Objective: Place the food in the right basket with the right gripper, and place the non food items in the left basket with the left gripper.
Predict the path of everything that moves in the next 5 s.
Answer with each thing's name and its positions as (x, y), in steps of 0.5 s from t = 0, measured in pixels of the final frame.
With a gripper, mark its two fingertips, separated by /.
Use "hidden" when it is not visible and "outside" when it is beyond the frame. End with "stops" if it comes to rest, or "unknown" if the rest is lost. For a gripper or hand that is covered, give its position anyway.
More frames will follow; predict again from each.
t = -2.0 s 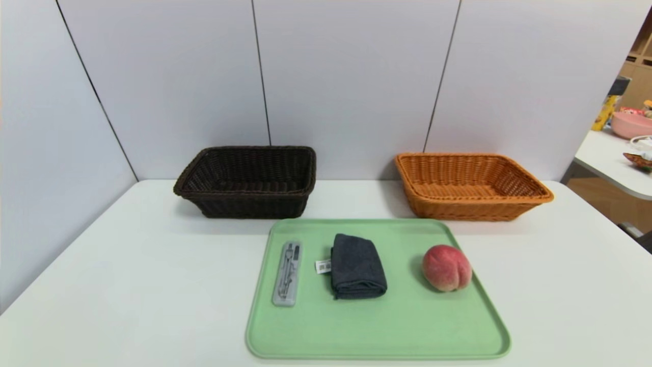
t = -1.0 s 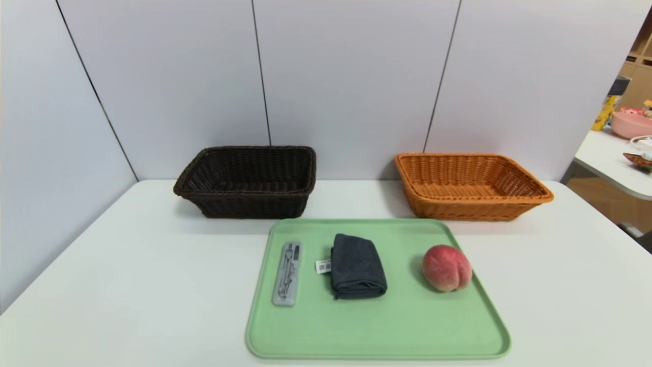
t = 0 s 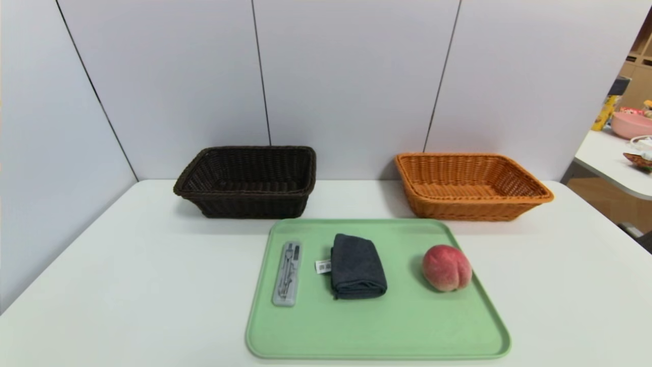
robot's left gripper: outside outside outside (75, 260)/(130, 297) (141, 239)/(190, 266) (170, 255)/(228, 264) (220, 255)/(281, 258) (243, 262)/(301, 270) (259, 260)/(314, 268) (266, 261)/(319, 269) (268, 262)/(320, 264)

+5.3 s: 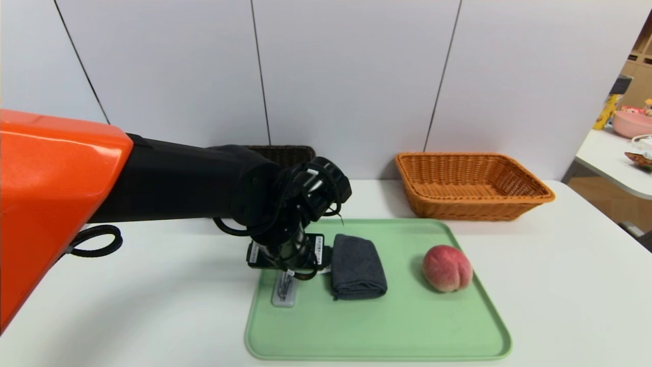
clear plastic compass case: (287, 273) (287, 273) (287, 273) (287, 273) (287, 273) (291, 274) (290, 269) (273, 226) (253, 180) (244, 158) (238, 165)
robot's left gripper: (268, 260)/(320, 262) (268, 263)/(320, 264) (272, 264)/(322, 266) (273, 264)/(323, 265) (279, 264)/(315, 265) (288, 266)/(304, 267) (287, 261)/(303, 261) (272, 222)/(288, 222) (242, 164)/(258, 163) (237, 146)/(251, 146) (233, 161)/(245, 161)

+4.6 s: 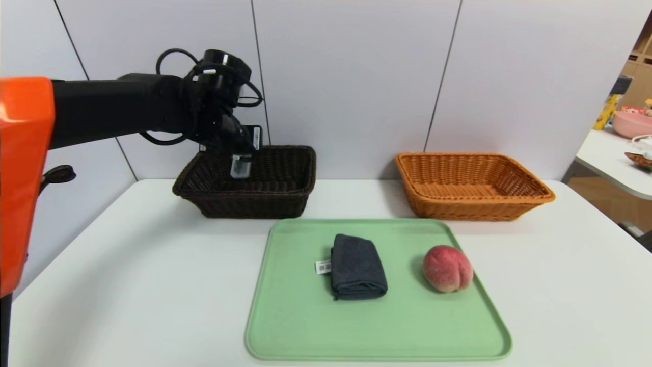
clear plastic compass case: (242, 154) (237, 168) (237, 174) (238, 175) (238, 175) (238, 175) hidden (238, 175) stops
robot's left gripper: (238, 148)/(251, 148) (230, 164)/(243, 163) (229, 170)/(246, 169) (220, 168)/(251, 167) (230, 162)/(271, 165) (266, 187)/(315, 202) (300, 221)/(356, 239) (330, 254)/(388, 261) (325, 257)/(379, 264) (332, 255)/(385, 263) (332, 260)/(384, 268)

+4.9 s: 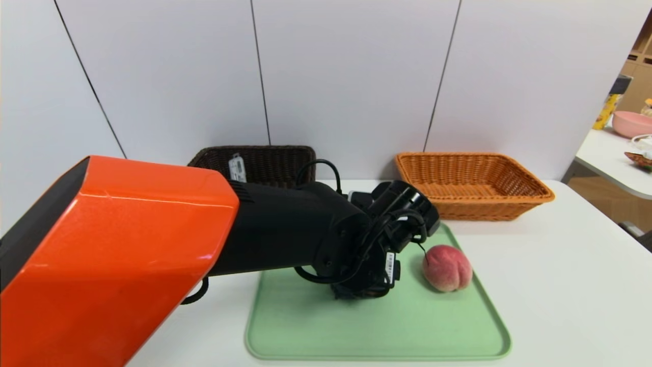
folded dark gray cloth: (357, 267) (357, 267) (353, 267) (344, 258) (296, 209) (267, 153) (264, 163) (264, 177) (264, 182) stops
robot's left gripper: (332, 259)/(384, 268) (333, 262)/(381, 269) (351, 266)/(363, 268) (342, 246)/(349, 247) (295, 196)/(302, 196) (261, 133)/(267, 133) (256, 140)/(262, 140) (261, 166)/(266, 166) (264, 177)/(277, 177) (253, 168)/(282, 169) (213, 156)/(257, 157)

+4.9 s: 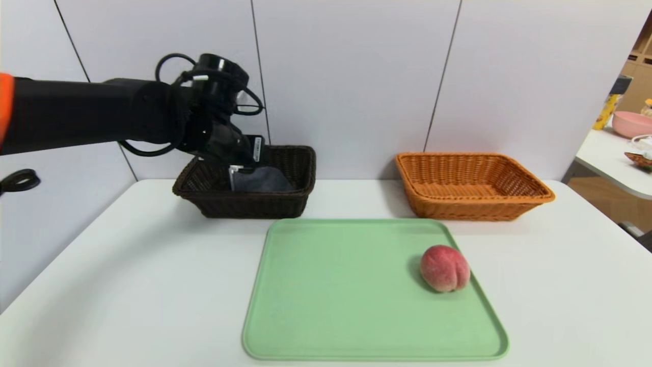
robot's left gripper: (227, 156)/(267, 158) (162, 161)/(217, 162) (58, 194)/(131, 192) outside/(37, 294) outside outside outside stops

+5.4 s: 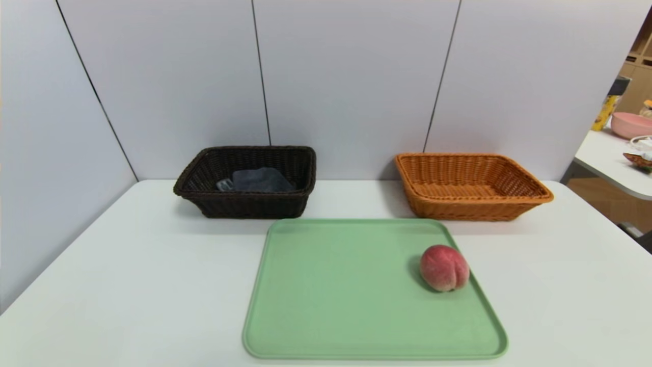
pink peach: (444, 268) (444, 268) (444, 268) (444, 268) (444, 268) (444, 268) (444, 268) (444, 267) (444, 265) (444, 262) (455, 212)
robot's right gripper: outside (619, 312)/outside (531, 269)/(575, 240) (486, 260)/(529, 237) (451, 264)/(494, 244) (433, 280)/(475, 260) (427, 288)/(468, 268) (423, 290)/(464, 270) (428, 287)/(458, 272) (431, 284)/(458, 271) (444, 216)/(473, 208)

